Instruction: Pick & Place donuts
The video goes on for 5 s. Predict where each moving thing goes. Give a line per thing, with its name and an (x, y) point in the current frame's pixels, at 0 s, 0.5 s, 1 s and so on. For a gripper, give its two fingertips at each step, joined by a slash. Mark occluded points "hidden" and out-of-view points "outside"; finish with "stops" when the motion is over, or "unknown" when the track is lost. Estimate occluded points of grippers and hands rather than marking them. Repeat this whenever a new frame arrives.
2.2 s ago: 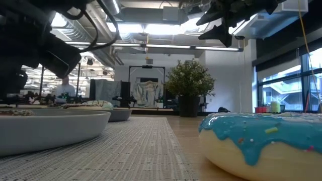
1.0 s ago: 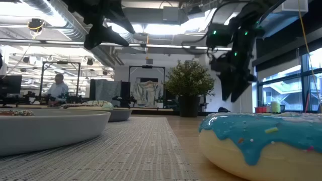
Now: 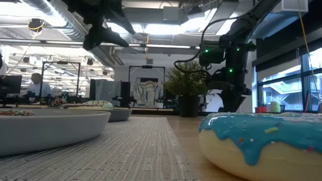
dark blue donut with sprinkles: hidden hidden (164, 21) (155, 12) (146, 14) (138, 19) (129, 24) (62, 39) (18, 77) (7, 103) (5, 107)
robot's left gripper: (129, 45)/(134, 34) (139, 32)/(144, 20) (141, 32)/(147, 21) (149, 14)/(152, 2) (149, 13)/(152, 3) (151, 8)/(152, 6) (128, 23)/(129, 19) (71, 22)/(73, 16) outside/(0, 72) outside/(2, 86) outside
robot's right gripper: (227, 119)/(228, 119) (202, 94)/(202, 94) (164, 27)/(164, 27) (153, 9)/(153, 10) (153, 10)/(153, 10) (154, 10)/(155, 13) (183, 19)/(186, 24) (189, 37)/(193, 40) stops

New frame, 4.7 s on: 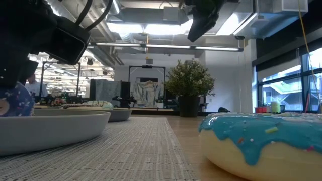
dark blue donut with sprinkles: (7, 106) (3, 109) (1, 120) stops
robot's left gripper: outside/(3, 88) outside outside (104, 64)/(110, 53) (138, 51)/(143, 41) (138, 51)/(143, 41) (137, 51)/(142, 40) (138, 51)/(142, 40) (141, 49)/(145, 38) (158, 32)/(162, 21) (163, 18)/(166, 8)
robot's right gripper: (189, 39)/(192, 41) (189, 39)/(192, 41) (189, 39)/(192, 41) (206, 42)/(206, 46) (243, 76)/(247, 79) (277, 103)/(284, 104) (306, 106)/(312, 108) (313, 125)/(320, 126) (273, 101)/(274, 101) (195, 35)/(196, 35) (180, 31)/(181, 32)

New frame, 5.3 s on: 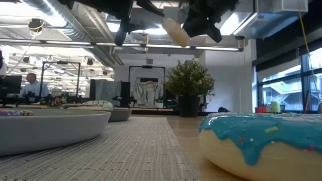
pink donut with chocolate drizzle: (176, 33) (176, 40) (172, 40) (169, 40) (166, 40) (161, 40) (141, 49) (118, 76) (117, 98) stops
robot's left gripper: (160, 27)/(164, 17) (158, 31)/(162, 22) (155, 37)/(163, 19) (154, 40)/(163, 23) (155, 38)/(159, 29) (157, 33)/(158, 31) (134, 39)/(134, 38) (116, 63)/(116, 63) (116, 89)/(117, 89) (116, 90)/(118, 89) (113, 92)/(119, 89)
robot's right gripper: (179, 37)/(179, 38) (177, 44)/(178, 45) (176, 43)/(176, 44) (169, 41)/(170, 42) (168, 40)/(169, 41) (167, 38)/(169, 41) (175, 30)/(179, 36) (176, 31)/(180, 36) (177, 33)/(181, 38) stops

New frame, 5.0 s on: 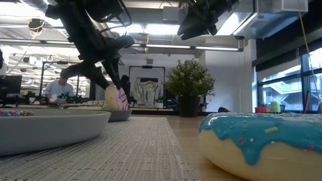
pink donut with chocolate drizzle: (116, 99) (113, 100) (109, 102) stops
chocolate crumb donut: hidden hidden hidden hidden hidden hidden hidden hidden hidden (239, 32) (198, 24)
robot's left gripper: (113, 92)/(119, 89) (106, 95)/(117, 90) (91, 89)/(101, 85) (101, 66)/(110, 60) (133, 24)/(137, 11) (127, 10)/outside (127, 10)/outside (128, 10)/outside (129, 12)/outside (131, 18)/(136, 4) (135, 21)/(141, 7)
robot's right gripper: (178, 34)/(182, 39) (178, 35)/(182, 39) (184, 43)/(188, 47) (193, 43)/(196, 49) (216, 51)/(220, 58) (306, 81)/(313, 86) outside outside outside (217, 28)/(217, 29) (165, 14)/(165, 14)

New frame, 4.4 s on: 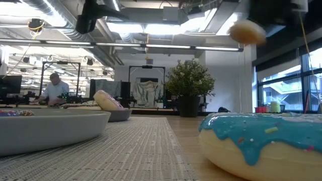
chocolate crumb donut: (248, 33) (206, 26) (165, 18) (146, 13) (143, 11) (140, 9) (106, 15) (54, 70) (42, 101) (48, 105) (42, 105)
robot's left gripper: (131, 17)/(136, 2) (133, 22)/(139, 8) (141, 15)/(145, 1) (141, 15)/(145, 1) (142, 11)/(143, 7) (142, 9)/(142, 9) (102, 16)/(102, 14) (61, 64)/(61, 63) (57, 97)/(58, 96) (59, 99)/(59, 96) (54, 101)/(57, 93)
robot's right gripper: (246, 40)/(246, 41) (167, 12)/(168, 13) (152, 19)/(152, 20) (145, 12)/(145, 12) (146, 13)/(146, 13) (146, 12)/(152, 23) (178, 22)/(186, 35) (182, 26)/(191, 38) stops

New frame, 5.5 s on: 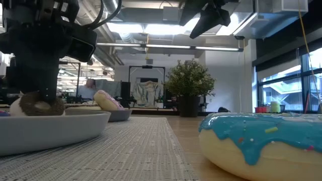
chocolate crumb donut: (38, 110) (43, 112) (49, 115) (52, 116) stops
robot's left gripper: (45, 110)/(50, 101) (62, 110)/(67, 102) (68, 95)/(73, 87) (99, 54)/(105, 42) (100, 55)/(105, 43) (99, 55)/(105, 44) (100, 55)/(105, 44) (100, 55)/(105, 44) (102, 55)/(107, 44) (119, 43)/(125, 32) (133, 31)/(139, 19)
robot's right gripper: (182, 26)/(191, 37) (182, 26)/(191, 37) (182, 26)/(191, 37) (227, 27)/(234, 41) (298, 75)/(307, 88) (308, 105)/(317, 115) (309, 114)/(318, 123) (320, 135)/outside (320, 139)/outside (285, 113)/(285, 114) (177, 25)/(177, 26)

